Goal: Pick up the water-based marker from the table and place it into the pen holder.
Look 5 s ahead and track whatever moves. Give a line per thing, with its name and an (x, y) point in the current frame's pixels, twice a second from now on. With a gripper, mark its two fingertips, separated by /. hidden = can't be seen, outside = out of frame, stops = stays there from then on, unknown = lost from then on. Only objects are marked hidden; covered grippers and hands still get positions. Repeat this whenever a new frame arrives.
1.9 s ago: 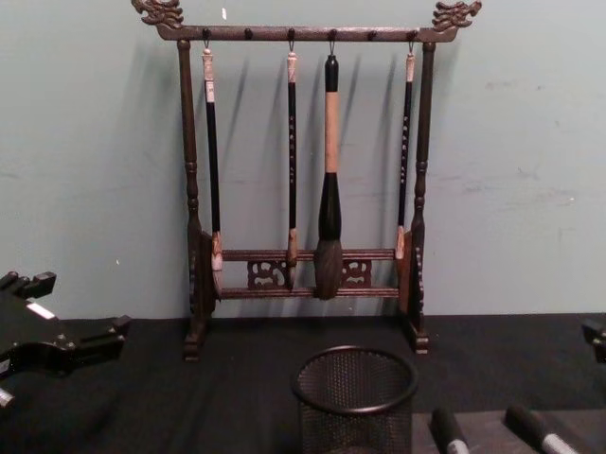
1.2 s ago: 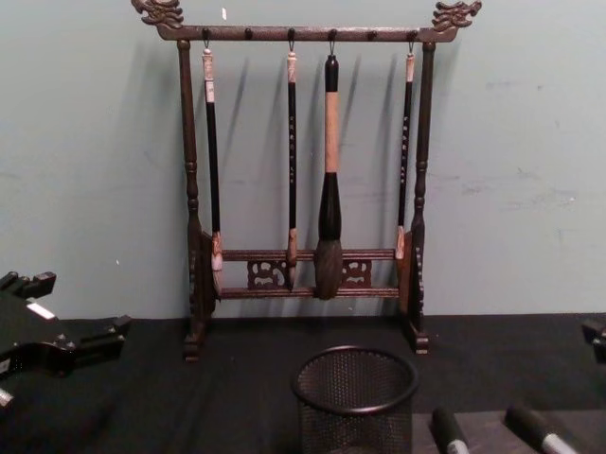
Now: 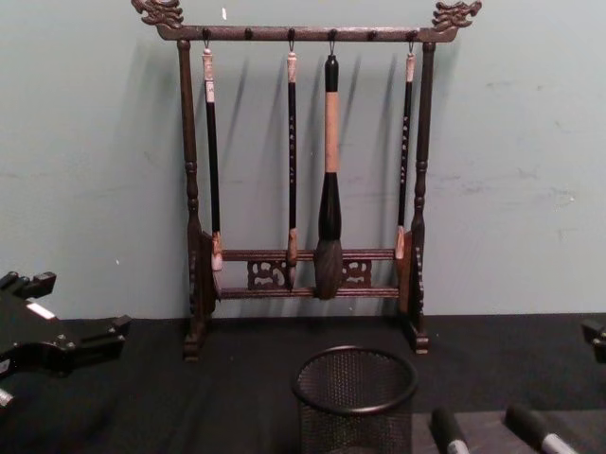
robot's right gripper: (592, 329)/outside (592, 329)/outside outside (589, 362)/outside (556, 403)/outside (536, 441)/(603, 410) outside/(594, 424) outside/(590, 433) outside/(590, 438) outside/(589, 439) outside/(574, 444)

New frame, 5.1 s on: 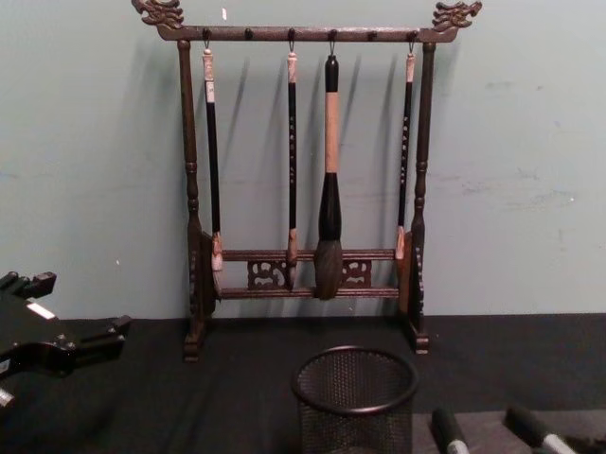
black-capped marker: (568, 452) (565, 452) (567, 447) (573, 417) (571, 385) (552, 347) (499, 305) (458, 288) (414, 281) (373, 288) (343, 295)
robot's right gripper: outside/(572, 445) outside/(567, 450) (554, 452)/(567, 445) (557, 408)/(571, 403) (558, 381)/(572, 376) (538, 337)/(552, 332) (481, 291)/(495, 286) (441, 276)/(455, 272) (396, 269)/(410, 264) (356, 279)/(371, 274) (326, 284)/(340, 279)

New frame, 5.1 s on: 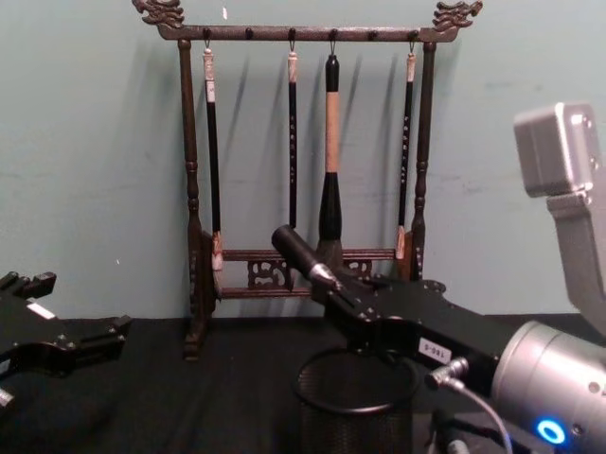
black-capped marker: (337, 296) (343, 343) (349, 390) (341, 415) stops
robot's right gripper: (320, 286)/(334, 280) (311, 288)/(326, 283) (300, 290)/(333, 278) (284, 297)/(349, 273) (288, 298)/(358, 273) (323, 297)/(394, 273) (373, 297)/(446, 277) (425, 307)/(505, 287) (456, 298)/(541, 279) (462, 339)/(546, 321) (454, 386)/(536, 366)

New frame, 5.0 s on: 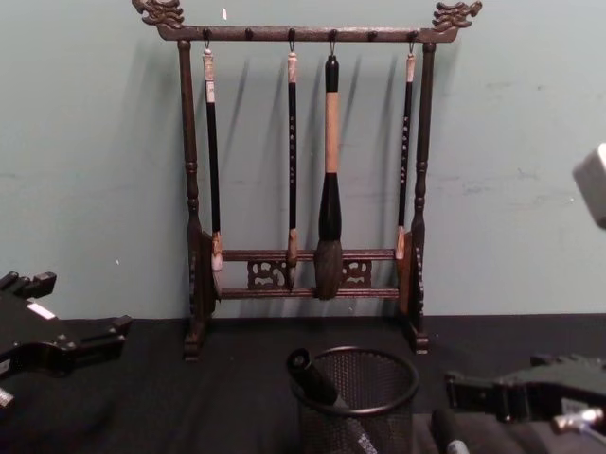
black-capped marker: (461, 452) (461, 452) (461, 452) (461, 452) (461, 452) (463, 452) (469, 452) (471, 449) (473, 429) (475, 408) (469, 383)
robot's right gripper: (454, 386)/(536, 366) (440, 421)/(519, 399) (434, 439)/(512, 417) outside/(508, 431) outside/(507, 435) outside/(503, 436) (452, 452)/(486, 441) (463, 449)/(479, 444) (459, 430)/(475, 426) (457, 391)/(474, 387) (453, 366)/(470, 361)

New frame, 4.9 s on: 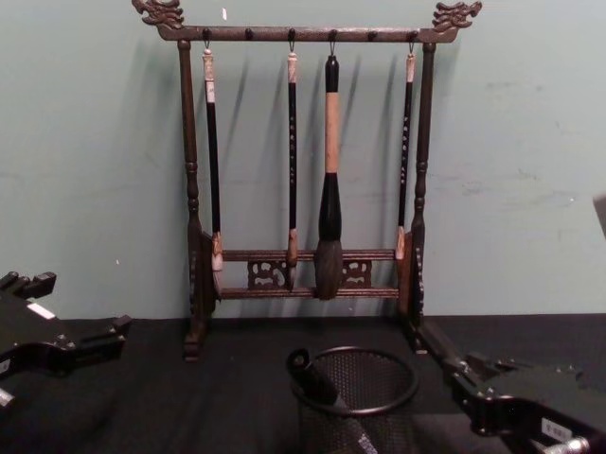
black-capped marker: (472, 389) (458, 361) (444, 334) (431, 306) (397, 301) (364, 296) (338, 294) (327, 298) (322, 326) (347, 409) (335, 402)
robot's right gripper: (454, 370)/(471, 365) (459, 340)/(476, 336) (449, 302)/(466, 297) (406, 279)/(423, 274) (366, 271)/(382, 265) (335, 268)/(351, 262) (314, 270)/(330, 263) (303, 270)/(319, 264) (300, 272)/(321, 264) (281, 278)/(336, 257) (273, 281)/(345, 254)

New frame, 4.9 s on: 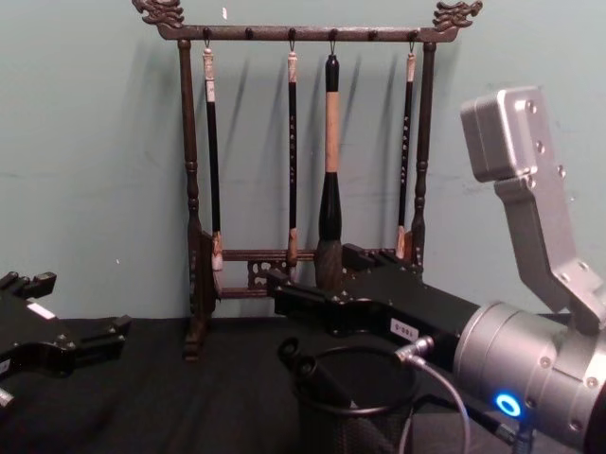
robot's right gripper: (273, 281)/(345, 254) (298, 276)/(371, 251) (340, 274)/(413, 251) (381, 280)/(455, 258) (420, 297)/(495, 277) (442, 326)/(517, 306) (447, 347)/(520, 326) (449, 362)/(522, 340) stops

